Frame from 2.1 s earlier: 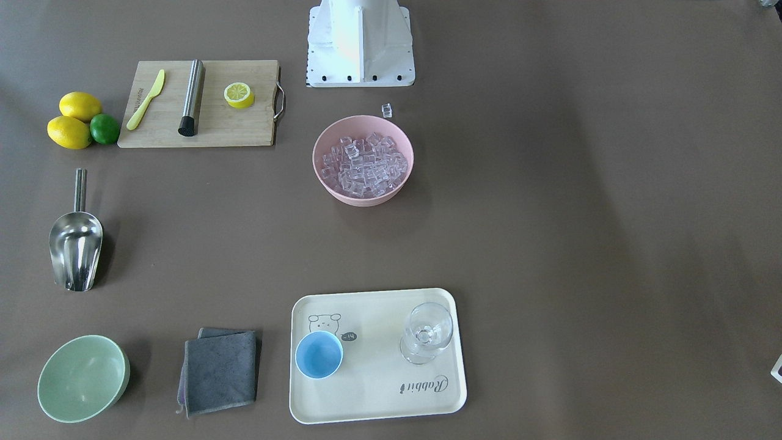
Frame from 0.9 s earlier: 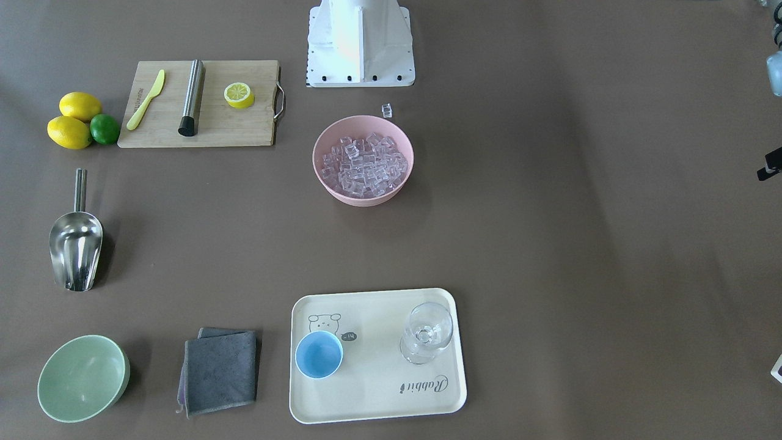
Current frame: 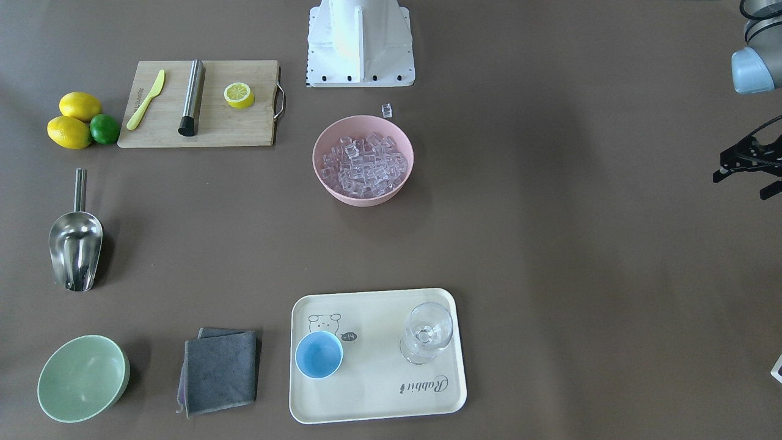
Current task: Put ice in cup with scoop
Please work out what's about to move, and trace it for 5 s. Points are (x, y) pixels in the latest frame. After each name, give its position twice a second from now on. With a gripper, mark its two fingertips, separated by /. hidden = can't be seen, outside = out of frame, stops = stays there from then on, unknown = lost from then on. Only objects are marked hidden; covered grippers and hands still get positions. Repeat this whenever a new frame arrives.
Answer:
metal scoop: (77, 240) (77, 240) (77, 240) (77, 240) (77, 239) (79, 229) (81, 219) (106, 203) (142, 172) (178, 141) (215, 125)
robot's left gripper: (758, 196)/(714, 181) (679, 203)/(641, 175) (586, 195)/(558, 158) (501, 181)/(487, 141) (466, 192)/(458, 153) (432, 184)/(431, 147) (422, 197)/(421, 161) (407, 199)/(406, 164) (402, 196)/(402, 161) (399, 198)/(399, 163) (398, 201)/(397, 166)
robot's right gripper: outside (36, 180)/outside (83, 180)/(35, 190) (100, 183)/(54, 191) (99, 191)/(65, 196) (93, 189)/(83, 190) (90, 165)/(79, 168) (105, 165)/(94, 170) (114, 140)/(104, 149) (117, 119)/(111, 129) (151, 107)/(149, 118)

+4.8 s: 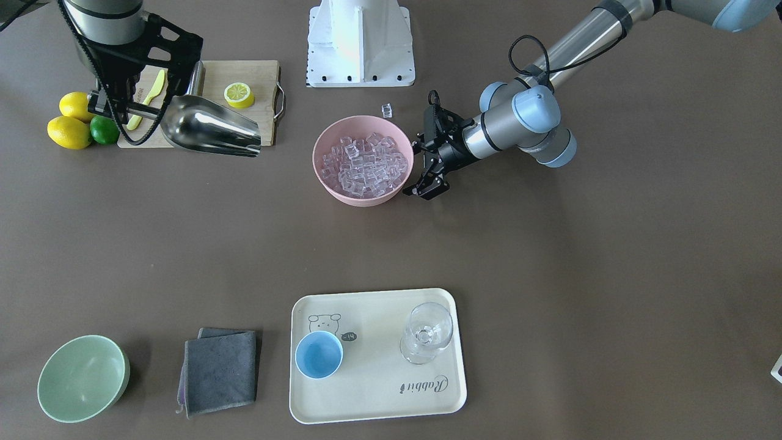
metal scoop: (198, 123) (236, 127) (274, 130) (290, 132) (293, 135) (296, 138) (300, 141) (305, 144) (311, 146) (322, 150) (332, 155)
robot's right gripper: (128, 111)/(124, 121) (182, 104)/(182, 115) (212, 108)/(211, 118) (231, 127)/(231, 136) (237, 126)/(237, 136) (234, 125)/(234, 135) (233, 125)/(233, 135) (242, 127)/(242, 137) (249, 127)/(249, 137) (259, 136)/(259, 146) (271, 145)/(271, 154)

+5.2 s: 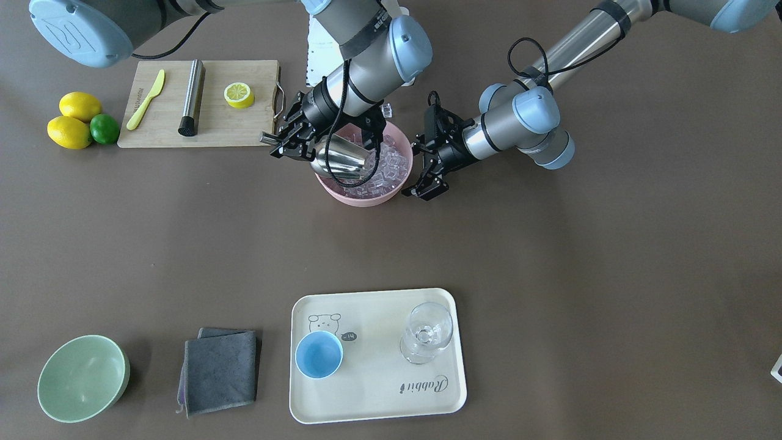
metal scoop: (336, 156) (339, 158) (342, 160) (345, 161) (346, 162) (347, 162) (348, 162) (347, 157) (347, 144) (343, 132) (337, 121)
portion of clear ice cubes: (376, 165) (379, 165) (381, 166) (384, 166) (383, 168) (383, 169) (382, 169) (378, 166) (375, 152) (361, 138) (345, 124)
robot's left gripper: (397, 200)/(396, 166) (397, 200)/(396, 166) (397, 201)/(396, 166) (397, 201)/(397, 167) (398, 201)/(397, 167) (397, 201)/(397, 167) (397, 201)/(397, 167) (398, 202)/(397, 167) (398, 202)/(398, 168) (399, 202)/(398, 168) (410, 210)/(408, 175)
robot's right gripper: (274, 146)/(274, 155) (284, 152)/(284, 161) (292, 156)/(291, 165) (289, 159)/(288, 167) (282, 156)/(281, 164) (282, 161)/(281, 168) (293, 159)/(290, 166) (292, 153)/(289, 161) (293, 143)/(290, 150) (281, 128)/(277, 135) (293, 117)/(287, 125)

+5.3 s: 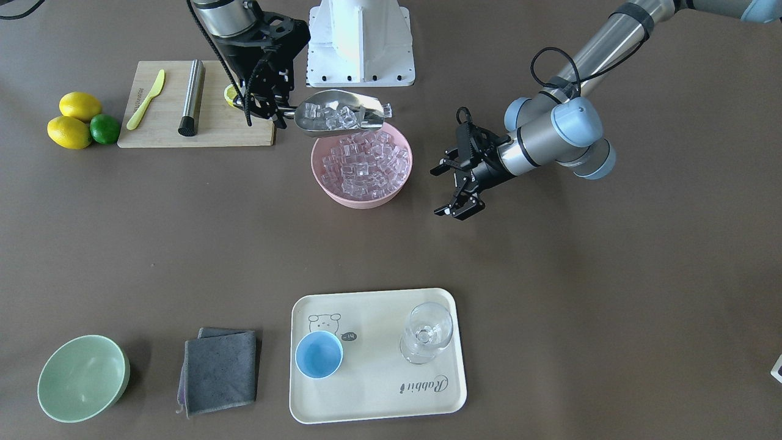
metal scoop: (334, 114) (301, 157) (268, 201) (259, 240) (264, 276) (270, 313) (272, 304) (276, 299) (283, 305) stops
portion of clear ice cubes: (335, 116) (303, 159) (271, 202) (262, 241) (267, 277) (272, 314) (277, 312) (284, 315) (297, 326) (307, 337) (315, 348)
robot's left gripper: (430, 219)/(426, 183) (483, 232)/(471, 193) (528, 244)/(507, 204) (565, 249)/(535, 212) (627, 253)/(586, 223) (664, 253)/(616, 227) (675, 254)/(626, 230) (676, 252)/(628, 227) (680, 247)/(632, 223) stops
robot's right gripper: (289, 121)/(283, 129) (266, 147)/(258, 154) (235, 168)/(226, 174) (228, 184)/(218, 190) (235, 223)/(224, 229) (242, 242)/(231, 248) (245, 226)/(234, 231) (244, 220)/(232, 225) (250, 224)/(238, 230) stops

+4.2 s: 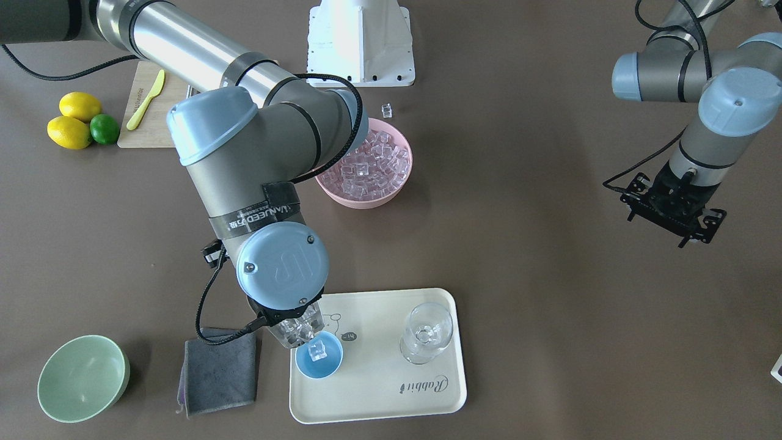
metal scoop: (286, 308) (286, 307) (286, 307) (241, 292) (167, 268) (106, 249) (87, 248) (88, 237) (99, 223) (107, 218) (115, 213)
portion of clear ice cubes: (303, 331) (311, 342) (319, 354) stops
robot's left gripper: (680, 247)/(632, 223) (680, 246)/(632, 222) (680, 246)/(631, 222) (689, 240)/(639, 217) (769, 193)/(717, 177) outside outside outside outside outside outside
robot's right gripper: (251, 226)/(239, 232) (250, 227)/(239, 233) (250, 227)/(238, 233) (222, 218)/(209, 225) (159, 192)/(145, 196) (107, 183)/(93, 185) (108, 196)/(95, 194) (119, 179)/(107, 177) (125, 168)/(114, 167) (134, 163)/(124, 163) (139, 164)/(122, 163)

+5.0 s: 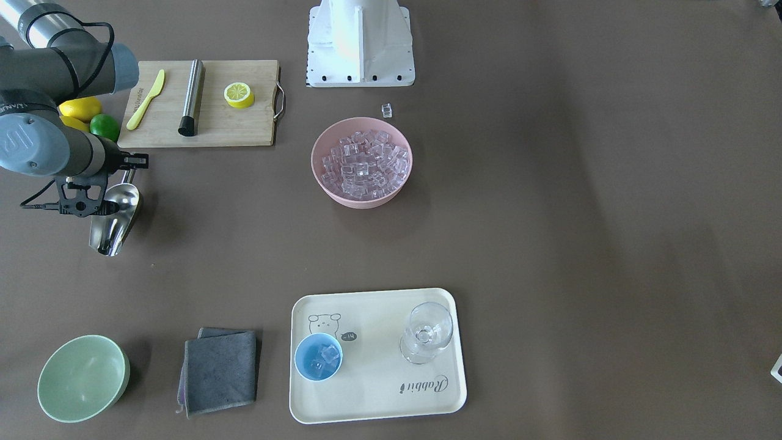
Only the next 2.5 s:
robot's right gripper: (140, 164)/(121, 163) (146, 173)/(102, 172) (49, 197)/outside outside outside outside

